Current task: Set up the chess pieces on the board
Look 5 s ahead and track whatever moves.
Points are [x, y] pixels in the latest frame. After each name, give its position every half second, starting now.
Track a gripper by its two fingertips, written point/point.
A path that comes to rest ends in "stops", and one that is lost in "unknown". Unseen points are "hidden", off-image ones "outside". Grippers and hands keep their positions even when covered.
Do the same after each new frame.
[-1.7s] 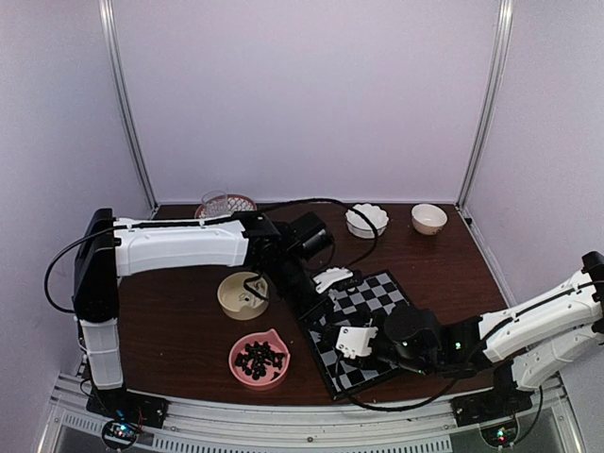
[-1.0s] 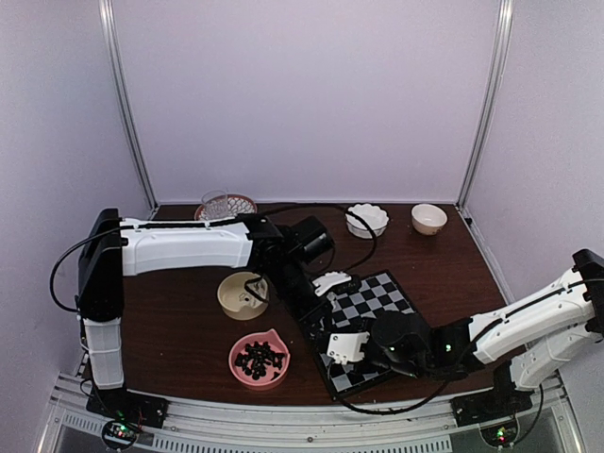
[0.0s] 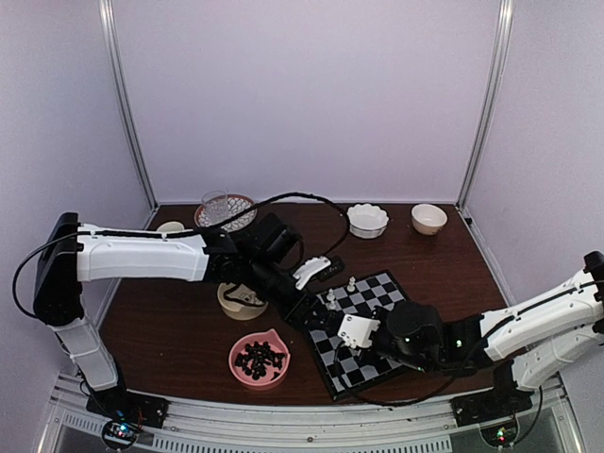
white chess bishop: hidden hidden [337, 306] [339, 305] [339, 305] [338, 308] [333, 316] [328, 331] [331, 342] stops
left gripper: [327, 329]/[331, 321] [324, 316]/[324, 304] [325, 305]/[322, 291] [335, 305]/[335, 296] [337, 304]/[337, 301] [336, 307]/[337, 303] [331, 315]/[333, 311] [325, 331]/[329, 327] [328, 342]/[334, 339] [325, 345]/[334, 340] [309, 330]/[321, 322]
right gripper: [329, 330]/[331, 326] [333, 320]/[335, 315] [336, 311]/[338, 305] [336, 311]/[339, 304] [335, 314]/[342, 302] [335, 322]/[348, 303] [346, 319]/[363, 299] [371, 301]/[387, 289] [379, 293]/[396, 285] stops

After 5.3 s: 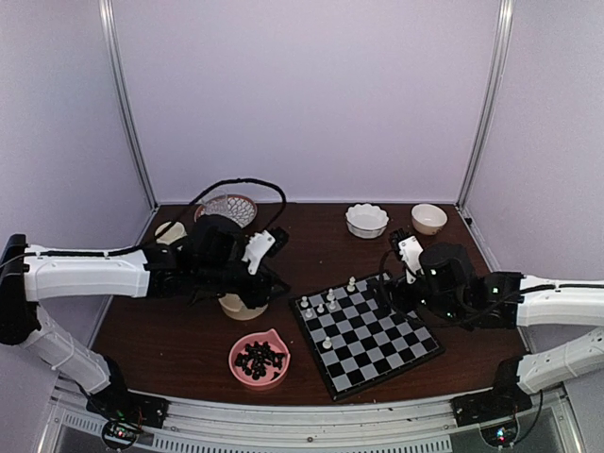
white chess bishop: [327, 344] [327, 344] hidden hidden hidden hidden hidden hidden hidden [361, 284] [361, 285]
left gripper: [284, 293]/[290, 287] [245, 272]/[250, 264] [233, 262]/[238, 255] [233, 263]/[238, 255] [234, 264]/[239, 257] [234, 264]/[240, 257] [235, 265]/[240, 257] [236, 267]/[242, 259] stops
right gripper: [373, 294]/[383, 285] [334, 333]/[342, 323] [325, 347]/[331, 339] [325, 348]/[331, 342] [332, 334]/[337, 330] [343, 305]/[348, 301] [353, 281]/[358, 277] [361, 279]/[366, 275] [361, 283]/[366, 279] stops

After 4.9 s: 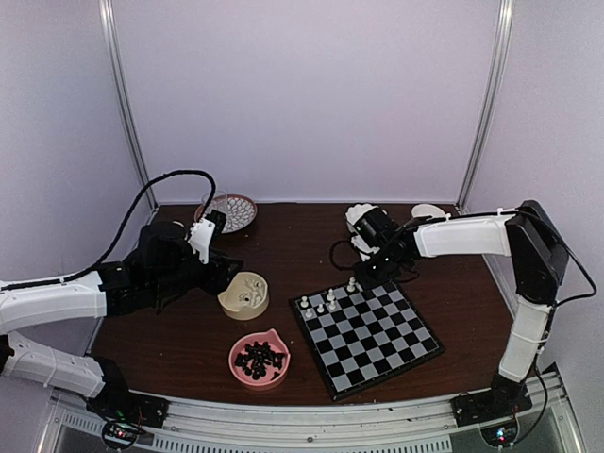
left gripper: [239, 270]/[244, 262] [239, 270]/[244, 262] [239, 270]/[245, 263] [240, 271]/[245, 263] [240, 276]/[247, 268] [241, 286]/[250, 277] [246, 294]/[256, 287] [246, 301]/[256, 296] [244, 300]/[253, 296] [240, 296]/[248, 289] [238, 294]/[246, 287]
right gripper: [361, 288]/[366, 283] [361, 288]/[366, 283] [361, 288]/[367, 283] [361, 288]/[367, 282] [366, 282]/[373, 276] [376, 272]/[382, 265] [382, 268]/[389, 261] stops

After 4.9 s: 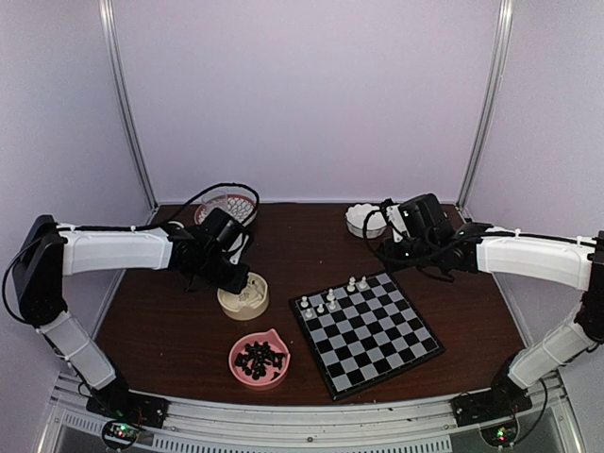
small white chess piece: [243, 297] [243, 297] [243, 297] [243, 297] [243, 297] [243, 297] hidden hidden hidden hidden [329, 349]
left gripper: [238, 293]/[245, 286] [240, 298]/[247, 292] [237, 295]/[244, 290] [236, 297]/[243, 291] [237, 296]/[243, 291] [240, 296]/[245, 292] [255, 291]/[260, 286] [307, 315]/[311, 311] [333, 341]/[338, 337] [318, 335]/[328, 329] [284, 298]/[292, 290]
right gripper: [384, 269]/[391, 262] [384, 269]/[391, 262] [383, 269]/[390, 262] [383, 269]/[390, 262] [383, 269]/[390, 262] [383, 268]/[390, 262] [382, 264]/[388, 257] [392, 271]/[398, 263] [404, 273]/[410, 265] [405, 272]/[410, 264] [396, 280]/[398, 269]

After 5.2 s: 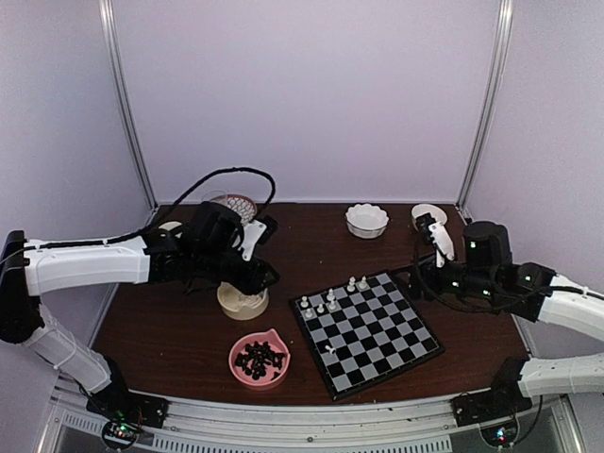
left gripper: [272, 285]/[280, 277] [242, 276]/[249, 267] [226, 269]/[233, 259] [221, 266]/[228, 256] [222, 271]/[229, 257] [226, 280]/[234, 260] [229, 283]/[237, 262] [229, 283]/[238, 262] [229, 283]/[238, 262] [229, 283]/[238, 262] [234, 284]/[244, 265]
right gripper: [393, 282]/[394, 271] [354, 310]/[359, 299] [328, 342]/[334, 330] [318, 351]/[325, 340] [318, 353]/[324, 343] [320, 356]/[325, 344] [321, 358]/[325, 348] [321, 358]/[325, 350] [321, 357]/[325, 351] [321, 358]/[325, 353] [327, 352]/[331, 347]

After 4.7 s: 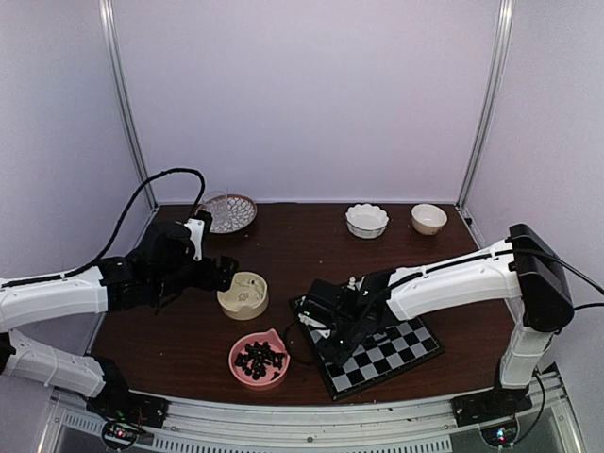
small white chess piece: hidden hidden hidden hidden hidden hidden [317, 320] hidden hidden hidden [322, 333]
left gripper: [229, 283]/[238, 262] [238, 285]/[249, 267] [290, 299]/[297, 291] [315, 318]/[318, 310] [327, 326]/[329, 320] [328, 326]/[330, 322] [317, 322]/[319, 317] [315, 332]/[320, 327] [318, 338]/[323, 334] [318, 341]/[328, 335] [299, 321]/[309, 312]
right gripper: [322, 358]/[326, 353] [332, 347]/[336, 343] [339, 327]/[342, 322] [332, 327]/[334, 322] [328, 327]/[331, 322] [328, 331]/[333, 320] [344, 317]/[358, 304] [372, 300]/[387, 290] [385, 292]/[400, 284] stops

